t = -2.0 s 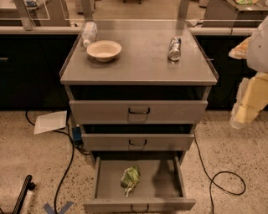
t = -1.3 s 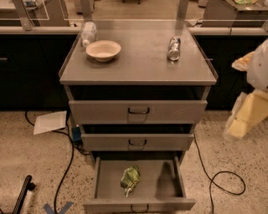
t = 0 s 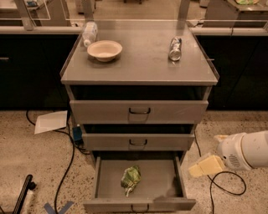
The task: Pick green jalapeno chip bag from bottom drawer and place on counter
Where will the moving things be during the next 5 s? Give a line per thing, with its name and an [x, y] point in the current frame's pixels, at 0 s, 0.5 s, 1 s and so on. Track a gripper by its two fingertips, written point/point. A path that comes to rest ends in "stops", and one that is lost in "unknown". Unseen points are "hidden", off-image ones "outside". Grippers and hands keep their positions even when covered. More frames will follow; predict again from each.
robot gripper with yellow fingers: [191, 172]/[215, 138] [183, 178]/[212, 146] [170, 176]/[198, 158] [160, 171]/[183, 162] [156, 170]/[177, 164] [148, 163]/[166, 162] [136, 163]/[152, 165] [129, 169]/[143, 172] [124, 176]/[139, 178] [120, 179]/[134, 181] [118, 180]/[132, 181]

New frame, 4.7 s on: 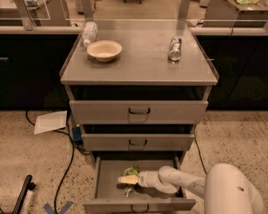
green jalapeno chip bag: [131, 179] [131, 179] [131, 179] [130, 180] [128, 180] [127, 181] [127, 181] [128, 181] [133, 180] [135, 176] [136, 172]
robot gripper with yellow fingers: [119, 180]/[133, 181] [118, 179]/[132, 180] [119, 180]/[131, 181] [120, 181]/[131, 181] [122, 181]/[130, 181] [124, 181]/[129, 181] [125, 181]/[128, 180] [128, 180]/[130, 180] [134, 179]/[135, 178] [135, 175]/[136, 173] [137, 171]/[138, 169]

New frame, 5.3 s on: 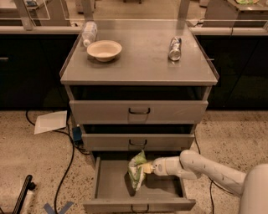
green jalapeno chip bag: [137, 170] [135, 162] [134, 151] [135, 148] [137, 140] [139, 117] [140, 91] [139, 88] [135, 78] [138, 53] [143, 38]
robot gripper with yellow fingers: [138, 168]/[139, 166] [136, 162]/[138, 158] [136, 153]/[138, 148] [137, 150]/[139, 145] [139, 143]/[140, 137] [140, 120]/[143, 112] [142, 94]/[145, 86] [141, 91]/[144, 83] [137, 82]/[140, 75] [139, 57]/[143, 51] [143, 41]/[147, 36]

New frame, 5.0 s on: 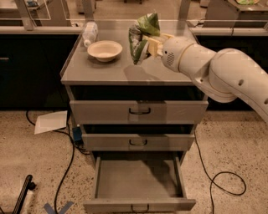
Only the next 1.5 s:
green jalapeno chip bag: [143, 38] [147, 35] [153, 37] [153, 37]
robot gripper with yellow fingers: [143, 41]/[147, 36] [146, 38]/[150, 34] [152, 39]/[156, 36] [152, 39]/[156, 36]

